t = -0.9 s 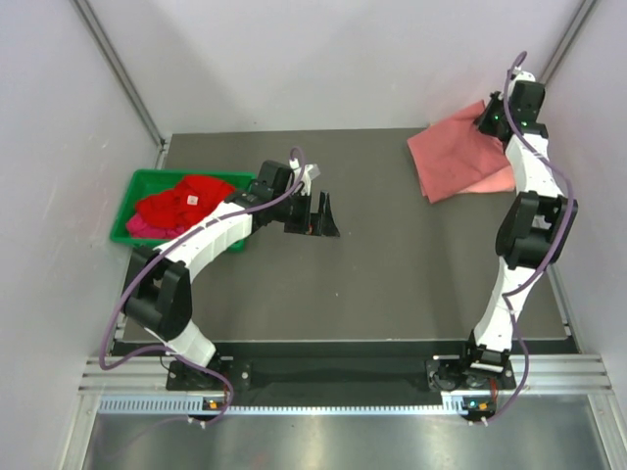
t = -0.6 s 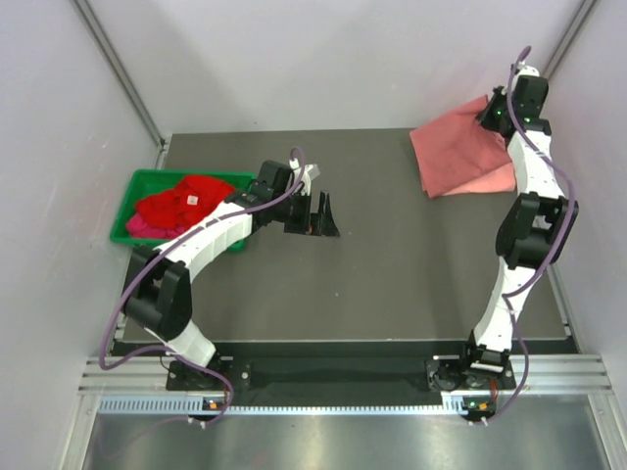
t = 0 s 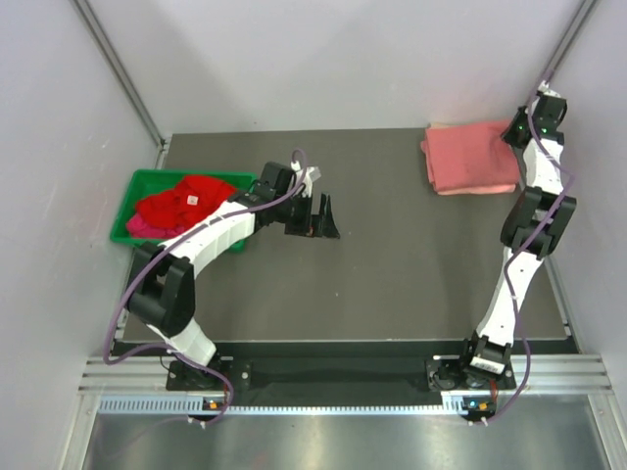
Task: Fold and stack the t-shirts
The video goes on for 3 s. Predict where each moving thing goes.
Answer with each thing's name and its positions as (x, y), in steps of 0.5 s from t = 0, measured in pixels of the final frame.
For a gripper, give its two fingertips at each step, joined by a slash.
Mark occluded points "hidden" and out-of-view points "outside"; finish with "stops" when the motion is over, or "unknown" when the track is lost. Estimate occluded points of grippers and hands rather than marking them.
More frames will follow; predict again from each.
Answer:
robot's left gripper: (316, 235)/(340, 237) (316, 237)/(340, 238) (317, 237)/(341, 239) (315, 234)/(339, 236) (302, 196)/(327, 204) (284, 215)/(307, 225) (286, 215)/(309, 224)
robot's right gripper: (501, 136)/(504, 137) (506, 139)/(518, 144) (509, 161)/(516, 164) (512, 166)/(522, 172) (435, 187)/(466, 195) (437, 216)/(467, 221) (440, 215)/(470, 221)

